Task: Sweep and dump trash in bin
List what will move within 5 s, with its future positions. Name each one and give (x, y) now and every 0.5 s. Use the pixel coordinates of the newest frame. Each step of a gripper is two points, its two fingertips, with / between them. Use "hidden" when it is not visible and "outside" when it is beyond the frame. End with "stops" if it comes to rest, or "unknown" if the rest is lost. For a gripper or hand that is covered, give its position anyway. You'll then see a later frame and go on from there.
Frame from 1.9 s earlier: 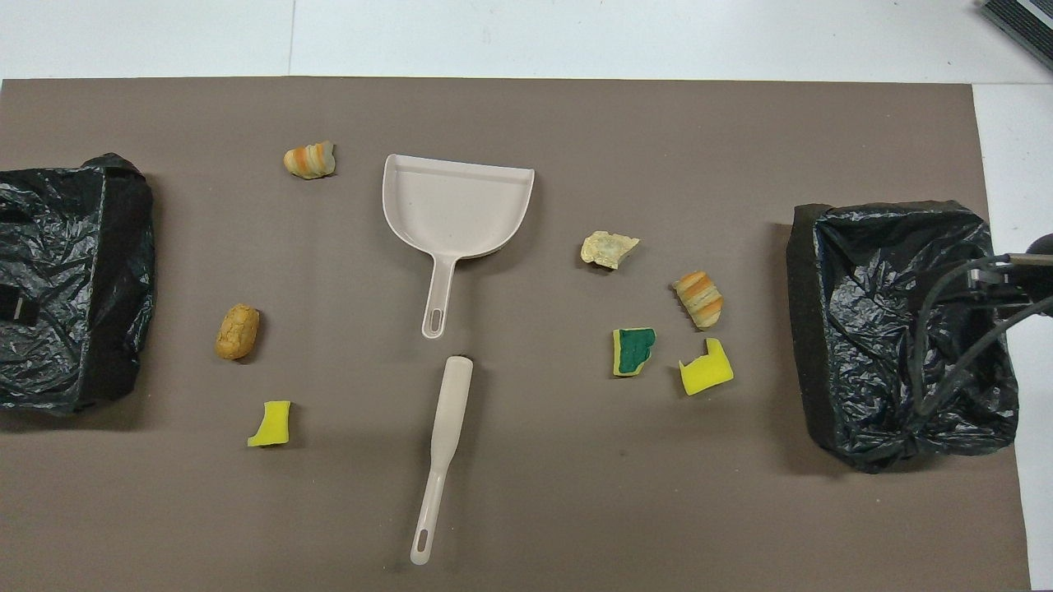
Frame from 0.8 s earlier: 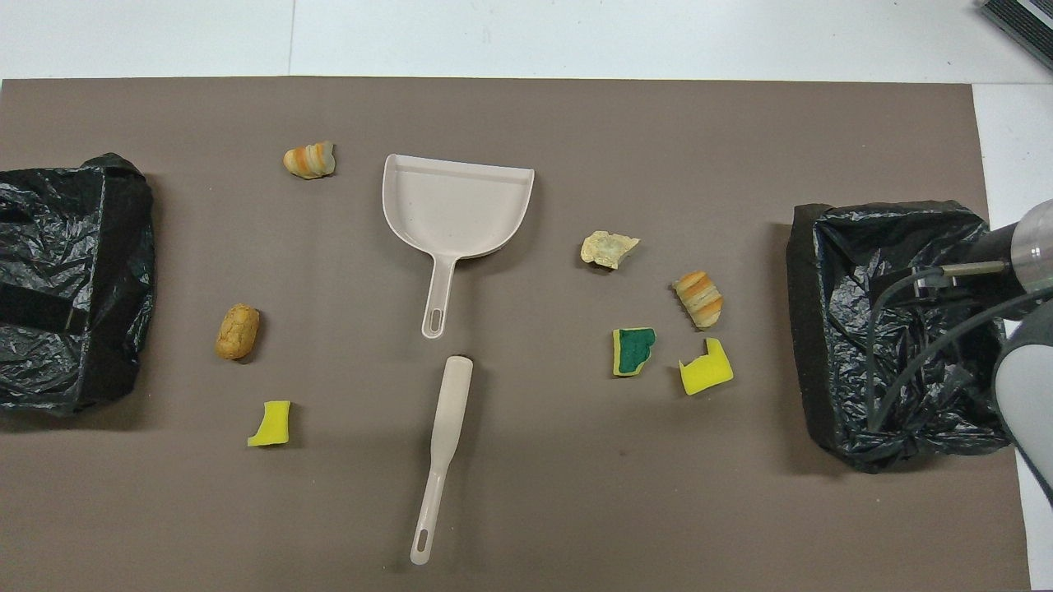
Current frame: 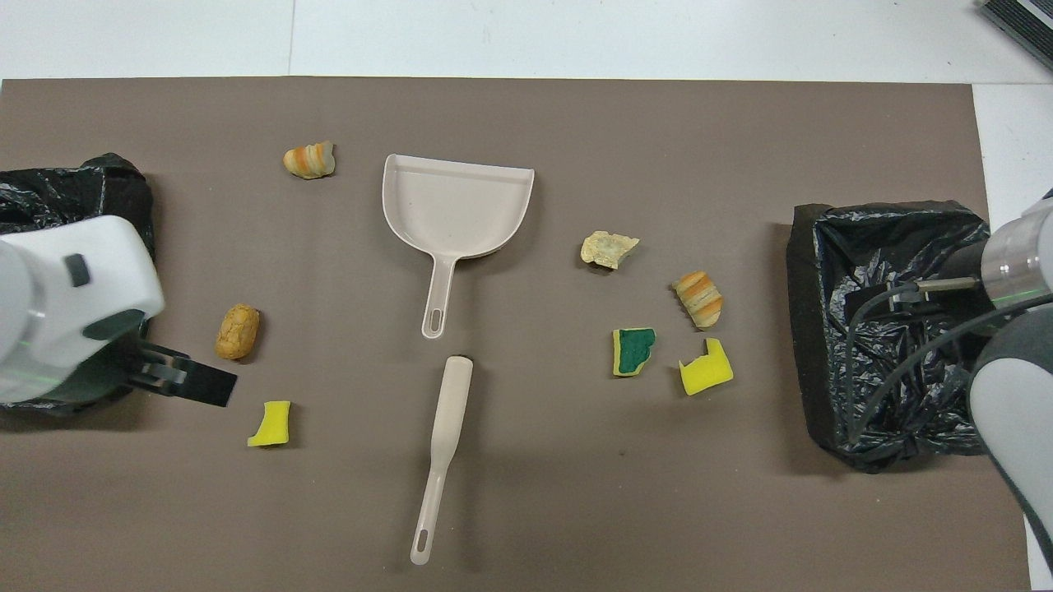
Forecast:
beige hand brush: (443, 457) (443, 457) (443, 457) (442, 457) (426, 449) (361, 405) (277, 337) (241, 281) (194, 146) (217, 155) (230, 181)
robot's left gripper: (340, 415)/(260, 394) (405, 445)/(334, 429) (449, 487)/(385, 477) (444, 495)/(400, 489) (429, 470)/(410, 469) (365, 433)/(345, 435) (237, 320)/(217, 319) (209, 209)/(191, 200) (168, 158)/(153, 143) (210, 165)/(199, 149) (199, 212)/(188, 197)
robot's right gripper: (898, 310)/(818, 316) (818, 291)/(745, 300) (709, 273)/(641, 281) (666, 277)/(598, 279) (660, 277)/(592, 278) (644, 279)/(576, 279) (549, 283)/(485, 280) (503, 265)/(441, 262) (471, 305)/(418, 305) (478, 298)/(437, 298) (475, 299)/(441, 298)

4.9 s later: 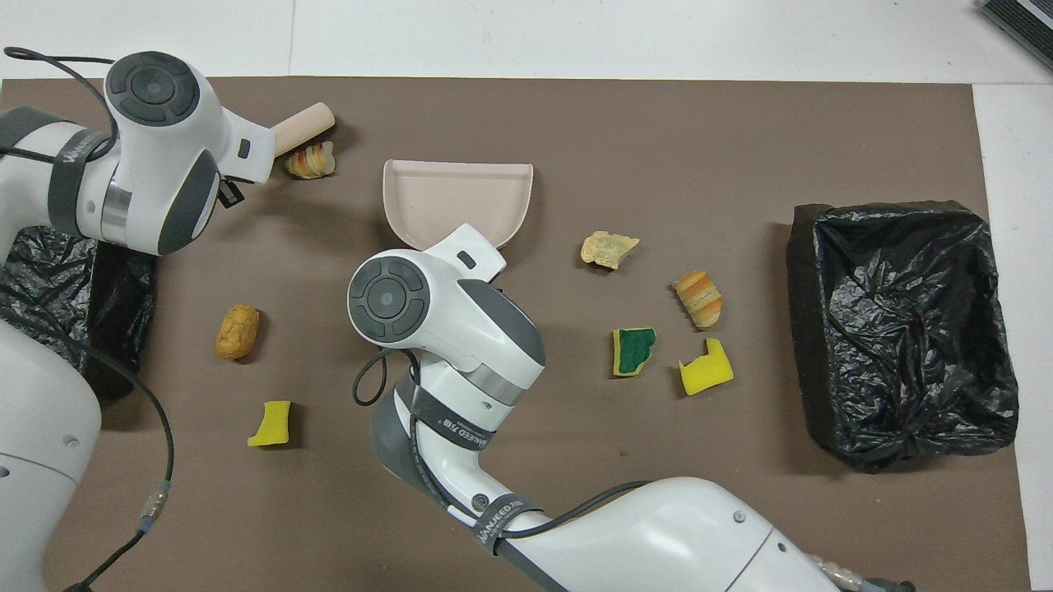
beige dustpan: (456, 222) (466, 220) (495, 199) (486, 199) (483, 205) (528, 260) (525, 311) (525, 329) (524, 337) stops
beige hand brush: (235, 161) (209, 264) (230, 363) (207, 409) (185, 443) (142, 447) (183, 463) (266, 445) (342, 429) (425, 419) (467, 411)
orange-striped croissant piece: (309, 159) (293, 254) (311, 344) (313, 359) (314, 370) (314, 370) (314, 370) (314, 370) (373, 345) (431, 320) (454, 308)
yellow sponge scrap: (271, 424) (271, 424) (271, 424) (271, 424) (271, 424) (271, 424) (271, 424) (296, 417) hidden hidden (540, 321)
robot's left gripper: (209, 200)/(198, 184) (178, 291)/(167, 276) (205, 403)/(192, 389) (193, 474)/(176, 463) (145, 482)/(122, 478) (147, 478)/(124, 483) (201, 490)/(180, 498) (287, 471)/(268, 477) (361, 447)/(343, 451) (445, 454)/(428, 456) (502, 440)/(485, 442)
robot's right gripper: (475, 299)/(440, 298) (472, 297)/(451, 297) (511, 272)/(490, 274) (537, 258)/(519, 268) (581, 229)/(572, 247) (614, 240)/(613, 261) (612, 289)/(614, 310) (616, 308)/(618, 329) (615, 320)/(617, 342) stops

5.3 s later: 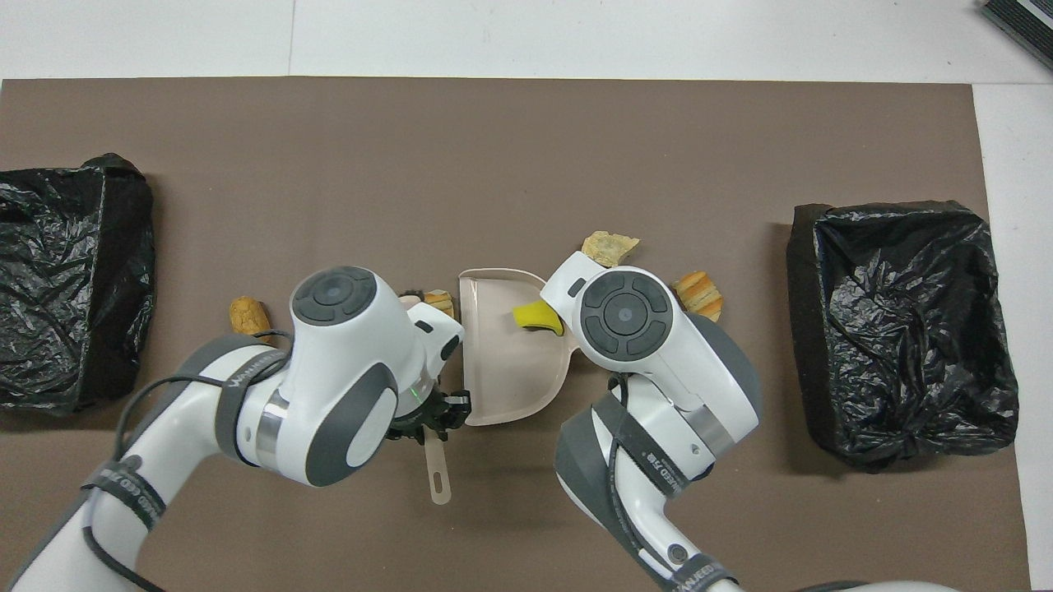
beige dustpan: (523, 342) (523, 342) (526, 345) (526, 345) (517, 349) (512, 347) (512, 347) (512, 347) (514, 342) (552, 317) (598, 288)
beige hand brush: (424, 398) (306, 336) (212, 337) (169, 345) (195, 364) (279, 371) (384, 400) (437, 410) (429, 441) (399, 473) (445, 524)
orange-striped croissant piece: (436, 312) (434, 312) (434, 312) (434, 312) (434, 312) (427, 312) (446, 308) (484, 298) (490, 296) (527, 271) (573, 238)
brown oval potato-like piece: (250, 322) hidden (250, 322) (250, 322) (250, 322) (324, 329) (428, 349) (510, 362) (508, 363) (547, 337) (593, 311)
yellow sponge scrap: (538, 317) (538, 317) (541, 319) (541, 319) (532, 321) (524, 319) (523, 319) (523, 319) (529, 314) (569, 288) (616, 258)
robot's left gripper: (445, 431)/(427, 434) (314, 376)/(295, 377) (212, 375)/(192, 375) (173, 386)/(153, 387) (198, 399)/(178, 400) (275, 404)/(256, 404) (386, 428)/(368, 426) (446, 438)/(429, 437) (433, 465)/(414, 465) (404, 495)/(384, 495) (453, 538)/(433, 538)
robot's right gripper: (616, 322)/(618, 343) (616, 322)/(618, 343) (619, 323)/(621, 345) (619, 323)/(621, 345) (611, 325)/(613, 347) (600, 322)/(603, 343) (600, 322)/(603, 343) (601, 322)/(603, 344) (606, 318)/(609, 339) (648, 290)/(650, 311) (712, 262)/(714, 284)

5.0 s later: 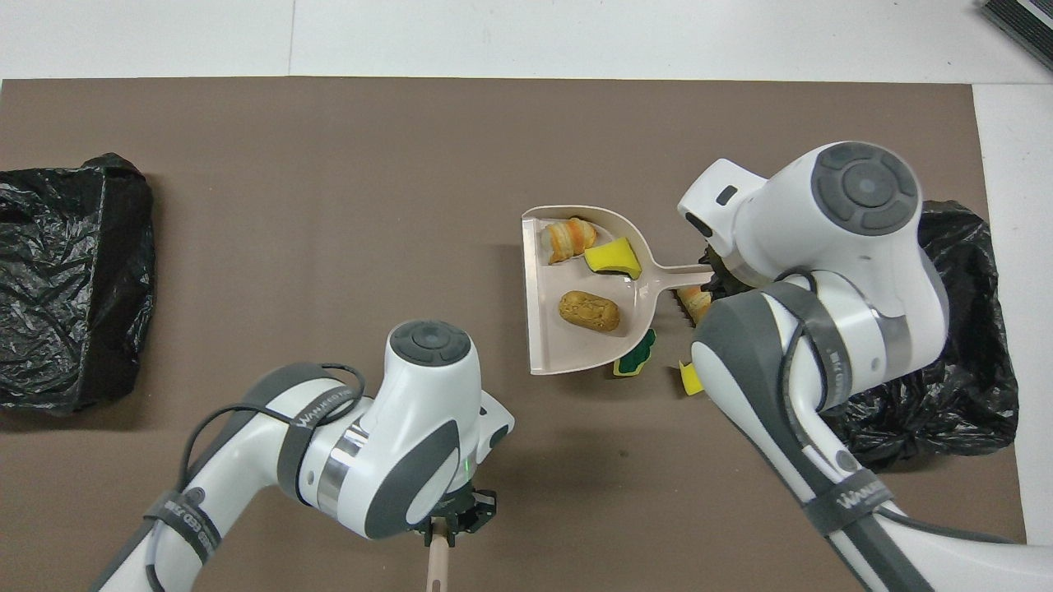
beige dustpan: (594, 288) (684, 283) (848, 297) (977, 330) (996, 318) (1012, 327) (1033, 336) (1028, 325) (943, 304) (835, 268) (719, 240)
beige hand brush: (444, 523) (464, 556) (458, 548) (456, 536) (460, 512) stops
orange-striped croissant piece: (569, 238) (651, 232) (795, 246) (926, 277) (950, 265) (894, 266) (842, 266) (842, 266) (842, 266) hidden hidden
brown oval potato-like piece: (589, 311) (679, 308) (843, 324) (972, 353) (961, 333) (904, 349) (856, 370) (856, 370) hidden (856, 370) hidden
yellow sponge scrap: (612, 258) (702, 252) (854, 261) (988, 292) (998, 280) (972, 292) (948, 307) (915, 320) hidden (911, 319) hidden
robot's left gripper: (449, 534)/(429, 534) (470, 570)/(451, 571) (463, 570)/(444, 570) (462, 561)/(444, 561) (460, 485)/(413, 482) (377, 369)/(309, 358) (204, 246)/(122, 241) (90, 263)/outside (85, 307)/outside stops
robot's right gripper: (708, 262)/(710, 285) (810, 255)/(813, 279) (974, 258)/(981, 283) outside outside outside outside outside outside (981, 294)/(970, 319) (815, 302)/(796, 318)

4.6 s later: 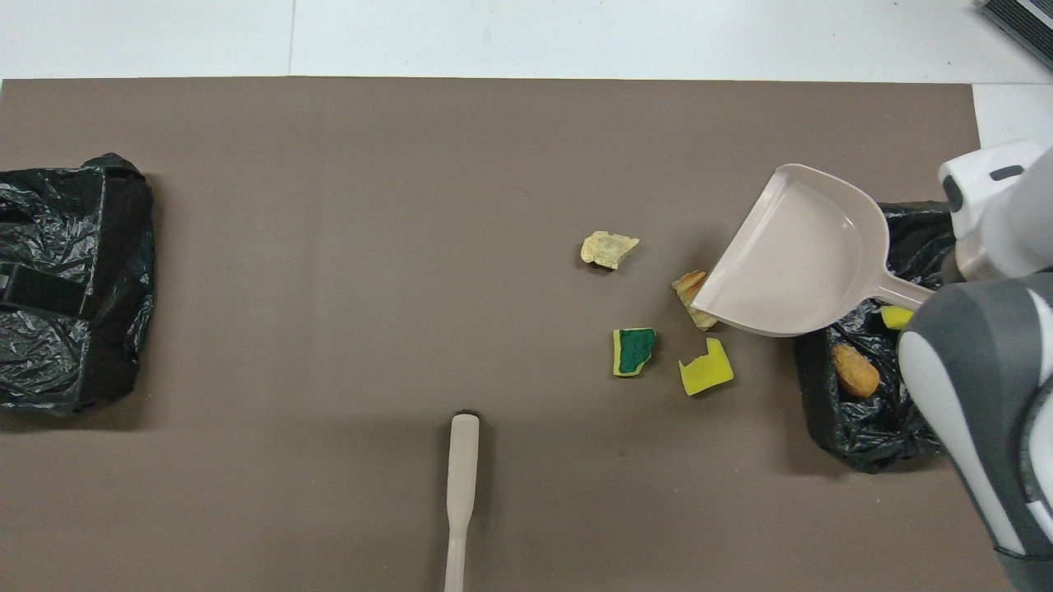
beige dustpan: (810, 258) (693, 234) (624, 219) (547, 232) (488, 247) (465, 254) stops
robot's left gripper: (83, 308)/outside (83, 308)/outside (83, 308)/outside (83, 308)/outside (83, 308)/outside (83, 308)/outside (83, 308)/outside (97, 293)/(0, 279) (304, 243)/(223, 232) (402, 264)/(331, 257) (459, 306)/(395, 300)
robot's right gripper: (947, 296)/(933, 319) (778, 304)/(757, 318) (671, 302)/(647, 309) (570, 313)/(547, 315) (488, 318)/(467, 318) (475, 335)/(437, 333) (528, 299)/(461, 290) (630, 269)/(558, 260) (751, 220)/(675, 220) (937, 200)/(857, 207) (988, 212)/(902, 217)

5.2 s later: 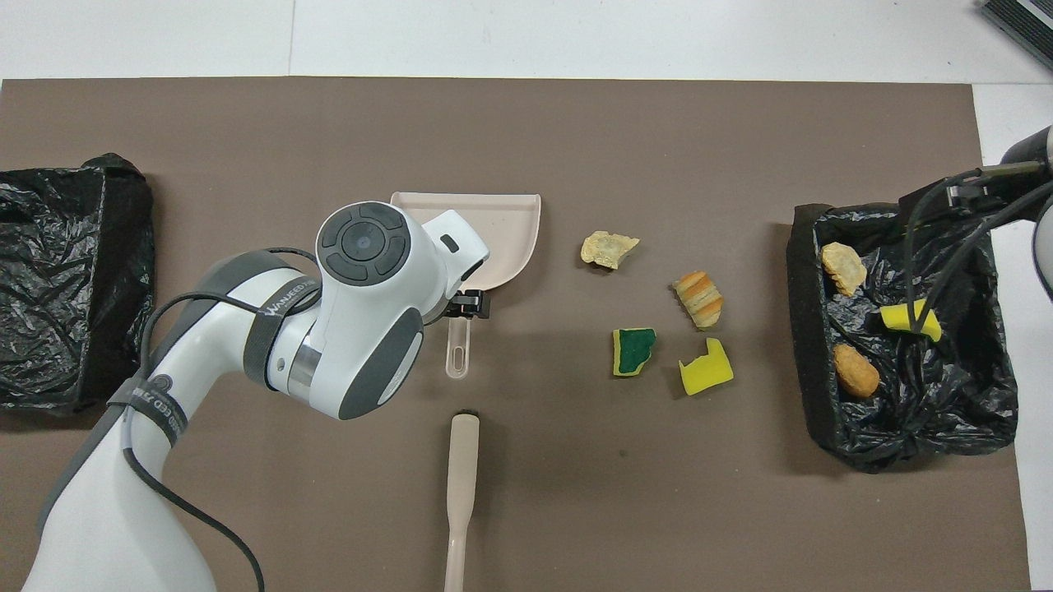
beige dustpan: (464, 257) (464, 257) (462, 255) (450, 239) (407, 215) (409, 231) (408, 229) (407, 237) (411, 255) (414, 269) (413, 271)
robot's left gripper: (466, 308)/(403, 303) (484, 310)/(423, 307) (467, 310)/(436, 309) (439, 303)/(419, 300) (352, 267)/(336, 251) (323, 249)/(319, 227) (329, 231)/(327, 210) (326, 236)/(325, 215) (324, 251)/(324, 231) (339, 265)/(340, 244) (338, 270)/(338, 249)
robot's right gripper: (988, 218)/(903, 223) (987, 240)/(903, 245) (1010, 257)/(921, 261) (1025, 264)/(934, 267) (1013, 266)/(923, 270) (877, 303)/(790, 316) (781, 351)/(703, 360) (644, 395)/(568, 398) (546, 432)/(475, 424) (493, 494)/(428, 486) (487, 532)/(423, 525)

